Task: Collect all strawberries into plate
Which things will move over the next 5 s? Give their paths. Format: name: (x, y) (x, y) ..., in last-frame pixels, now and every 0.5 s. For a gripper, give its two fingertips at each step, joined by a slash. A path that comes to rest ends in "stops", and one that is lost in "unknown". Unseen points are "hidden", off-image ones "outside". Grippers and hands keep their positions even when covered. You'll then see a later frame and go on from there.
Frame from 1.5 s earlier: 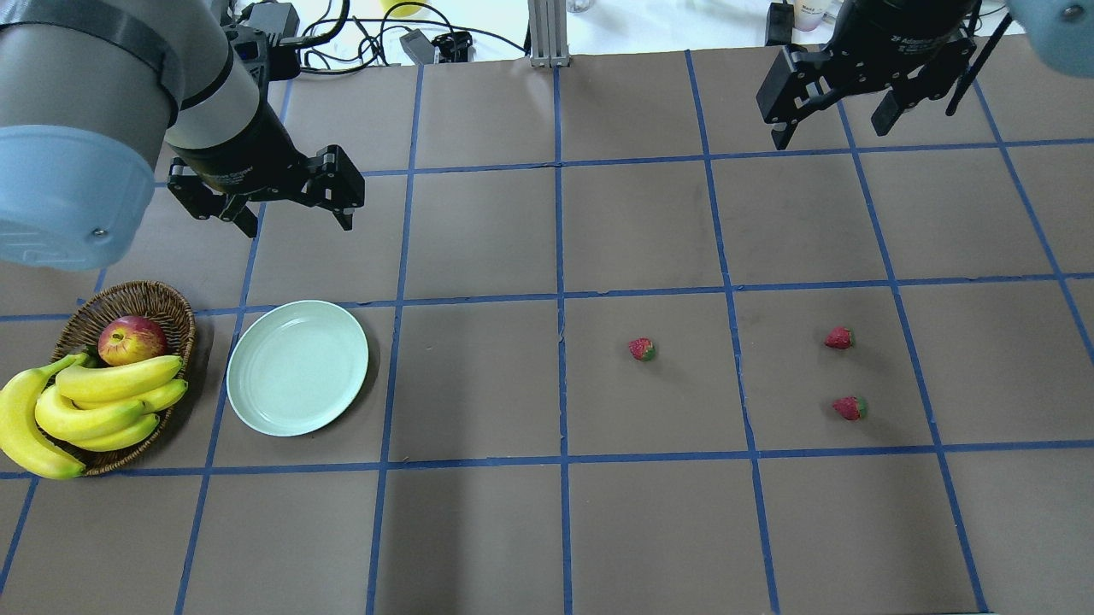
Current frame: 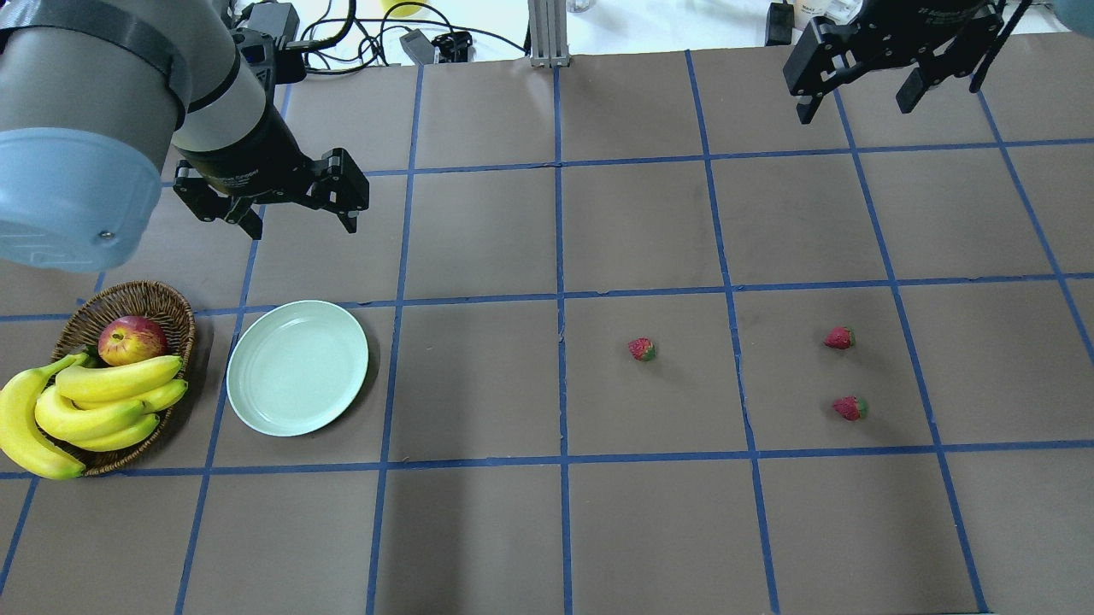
red strawberry: (643, 349) (643, 349) (643, 349) (643, 349) (643, 349) (643, 349) (643, 349) (643, 349) (643, 349) (637, 344) (595, 329)
robot's right gripper: (804, 117)/(897, 107) (800, 108)/(891, 103) (771, 122)/(857, 121) (710, 181)/(788, 178) (649, 242)/(722, 240) (613, 294)/(681, 292) (606, 330)/(666, 327) (613, 343)/(672, 338) (619, 354)/(670, 349) (631, 354)/(654, 352) (580, 334)/(603, 335)

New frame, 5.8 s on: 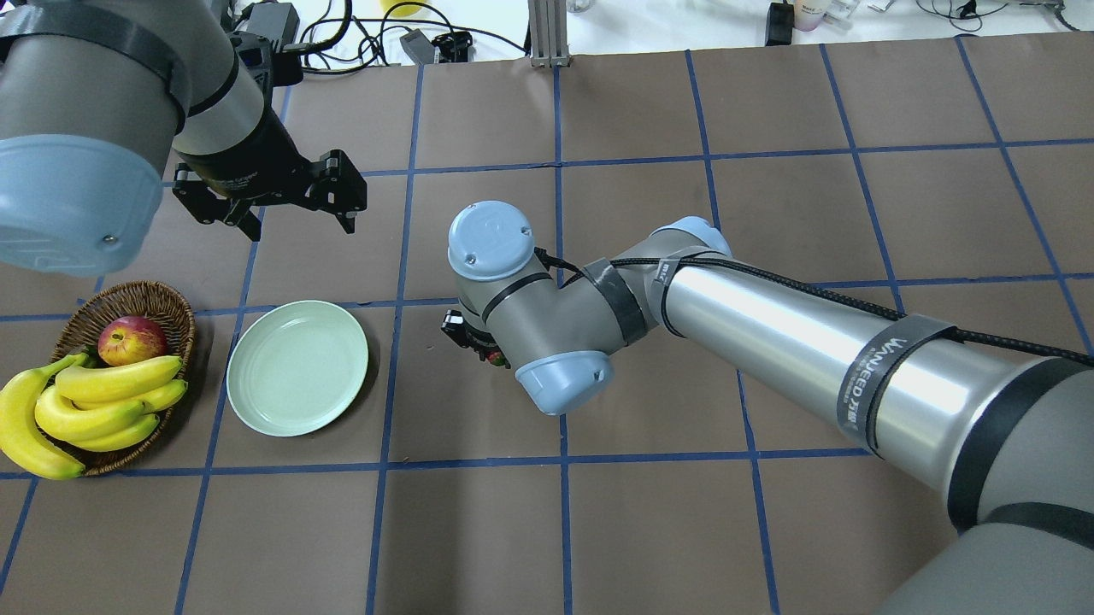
robot's right gripper: (487, 356)/(508, 362) (466, 347)/(501, 359) (523, 293)/(587, 312) (714, 276)/(788, 282) (818, 296)/(890, 302) (806, 325)/(870, 329) (802, 325)/(862, 326) (814, 343)/(869, 343) (832, 343)/(855, 343) (814, 311)/(830, 311) (712, 300)/(727, 299)

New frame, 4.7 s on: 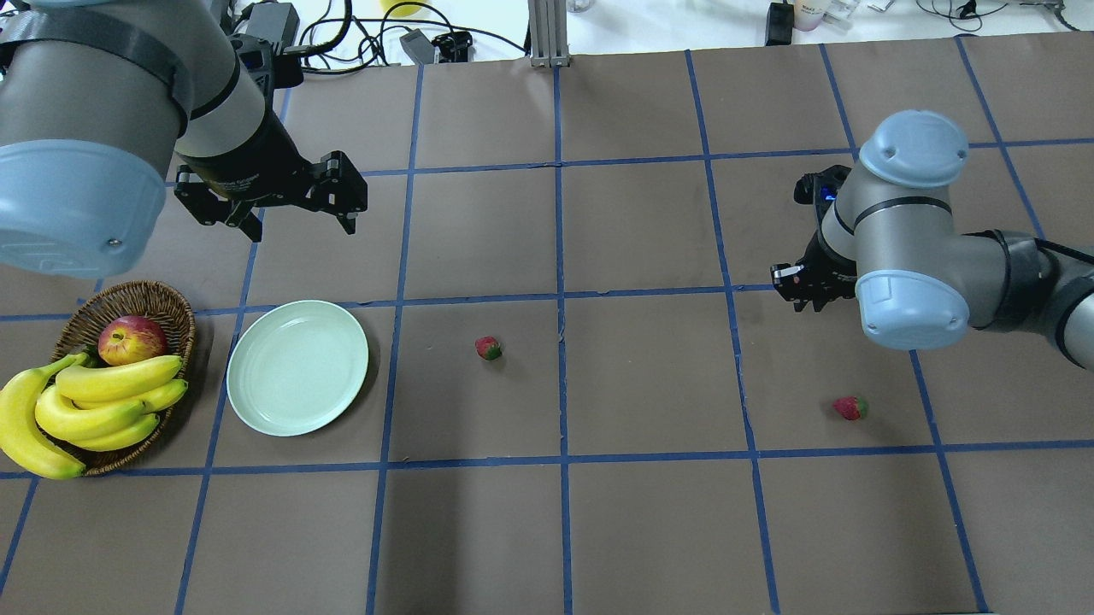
robot's right gripper: (797, 306)/(812, 306) (651, 306)/(665, 306) (526, 362)/(540, 363) (508, 371)/(534, 371) (608, 312)/(682, 316) (805, 296)/(887, 297) (834, 348)/(908, 350) (822, 386)/(890, 390) (813, 403)/(879, 408) (816, 404)/(878, 406) (831, 408)/(866, 408)

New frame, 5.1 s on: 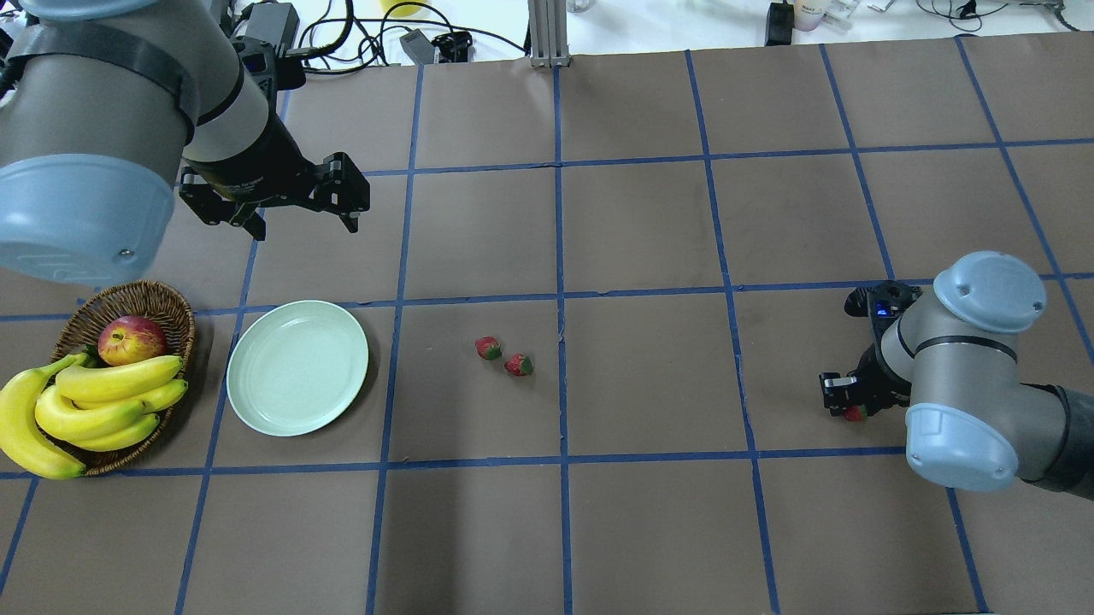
red strawberry: (853, 410) (853, 395) (835, 350) (698, 332) (560, 314) (479, 323) (459, 349) (459, 370) stops
robot's left gripper: (267, 233)/(351, 225) (268, 234)/(352, 226) (267, 235)/(352, 226) (267, 234)/(351, 225) (267, 234)/(351, 225) (268, 233)/(352, 224) (268, 233)/(352, 224) (269, 237)/(353, 229) (263, 238)/(344, 229) (264, 246)/(344, 236) (318, 284)/(389, 274)
robot's right gripper: (833, 409)/(864, 409) (840, 396)/(867, 396) (821, 345)/(849, 345) (658, 275)/(685, 278) (518, 295)/(543, 302) (469, 318)/(491, 328) (446, 346)/(466, 359) (441, 362)/(473, 380) (440, 342)/(497, 368) (607, 276)/(680, 291) (793, 141)/(886, 145)

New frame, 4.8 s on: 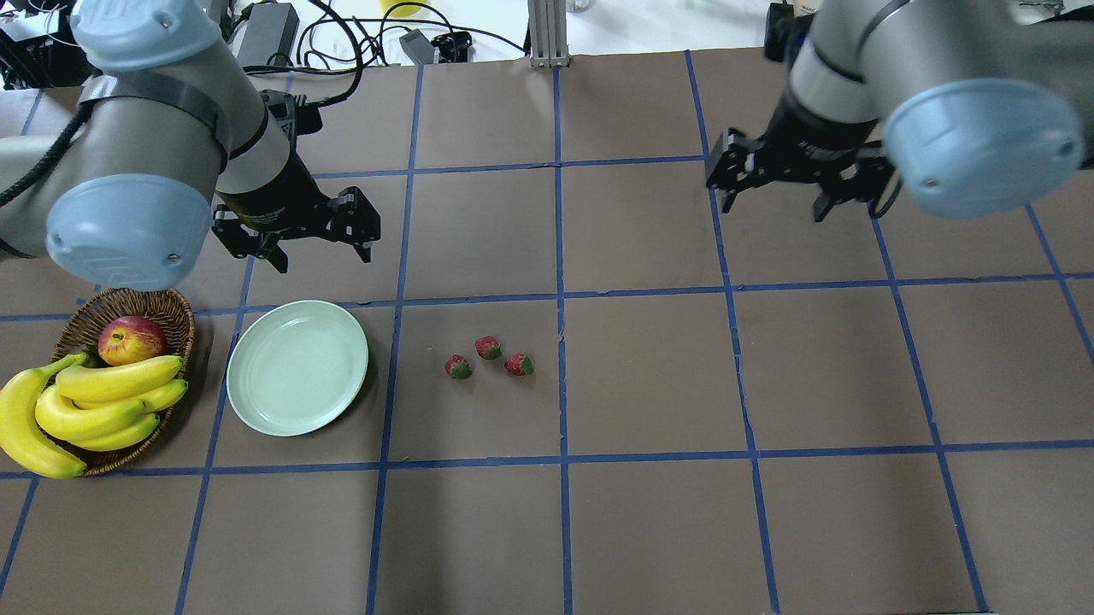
red strawberry: (458, 367) (458, 367) (458, 367) (458, 367) (458, 367) (459, 365) (426, 359) (360, 350) (294, 341) (271, 352) (268, 350)
robot's left gripper: (288, 266)/(364, 255) (359, 313)/(425, 306) (408, 339)/(467, 339) (424, 361)/(480, 362) (432, 370)/(479, 372) (447, 372)/(476, 372) (442, 345)/(462, 345) (357, 297)/(378, 295) (267, 325)/(289, 323) (249, 346)/(279, 343) (241, 308)/(303, 303)
robot's right gripper: (725, 206)/(809, 215) (817, 88)/(921, 87) (824, 120)/(931, 110) (831, 142)/(939, 131) (830, 139)/(938, 128) (830, 134)/(937, 123) (826, 129)/(931, 119) stops

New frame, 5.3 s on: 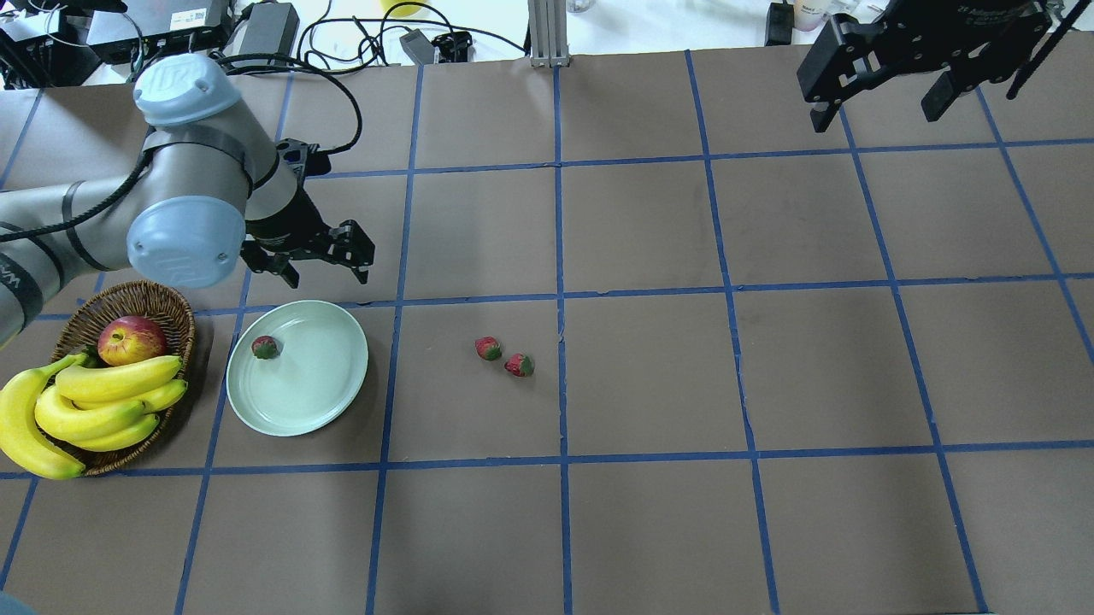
red strawberry: (489, 349) (489, 349) (489, 349) (489, 349) (488, 349) (483, 348) (472, 317) (364, 298) (297, 315) (281, 328) (291, 333)
robot's left gripper: (300, 284)/(363, 279) (398, 290)/(460, 284) (426, 321)/(485, 302) (443, 345)/(499, 322) (450, 360)/(499, 340) (463, 360)/(500, 344) (464, 325)/(485, 316) (352, 301)/(375, 298) (269, 330)/(293, 330) (255, 329)/(307, 328) (332, 303)/(396, 292)

